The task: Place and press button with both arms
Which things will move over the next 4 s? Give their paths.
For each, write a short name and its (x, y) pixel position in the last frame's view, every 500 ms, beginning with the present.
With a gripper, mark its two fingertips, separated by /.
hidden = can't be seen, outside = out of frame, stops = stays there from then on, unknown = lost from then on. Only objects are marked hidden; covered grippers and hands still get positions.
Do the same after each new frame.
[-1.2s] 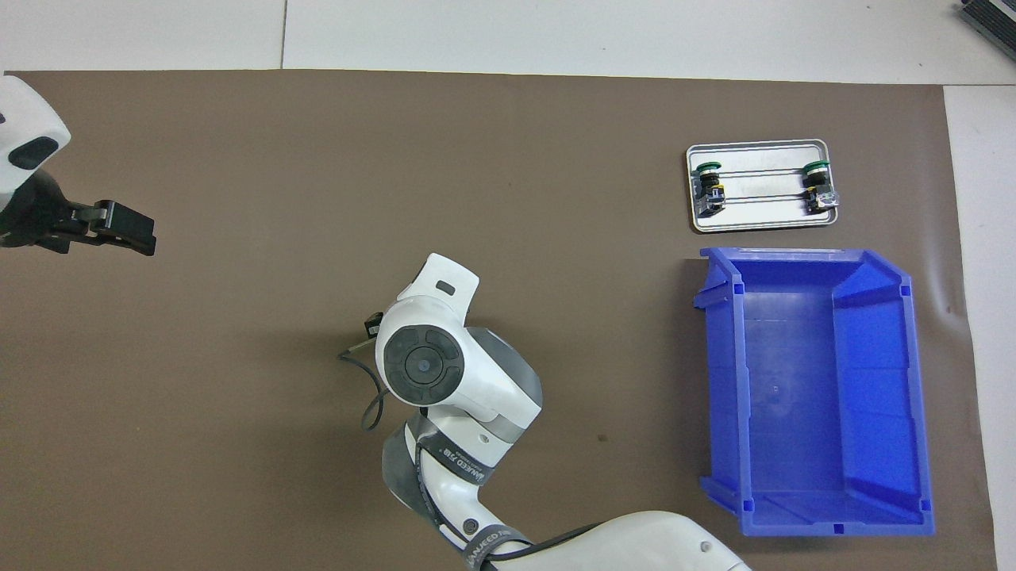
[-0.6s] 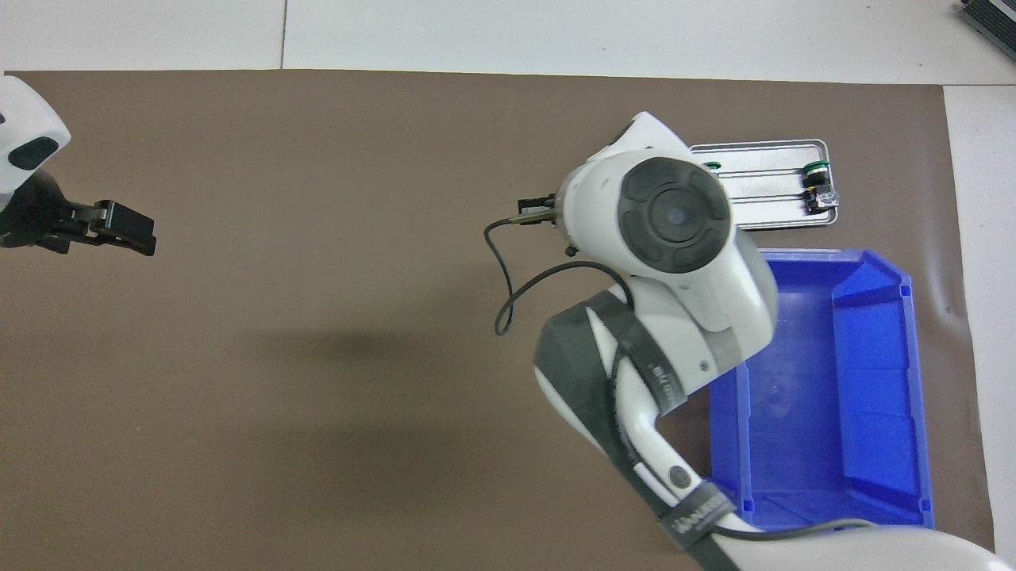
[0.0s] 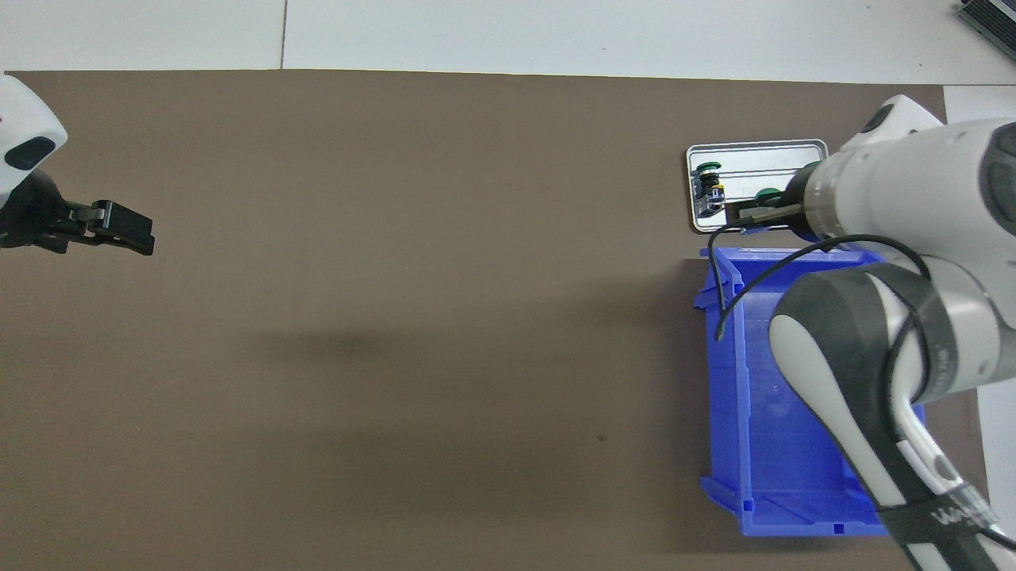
green push button: (762, 201) (808, 298) (795, 312) (787, 314) hidden (786, 317) stops
robot's right gripper: (818, 232)/(792, 236) (815, 299)/(792, 303) (798, 314)/(777, 317) (808, 314)/(766, 319) (854, 296)/(792, 299) (926, 280)/(851, 274) outside/(927, 254) (1006, 278)/(917, 269) (994, 281)/(905, 274)

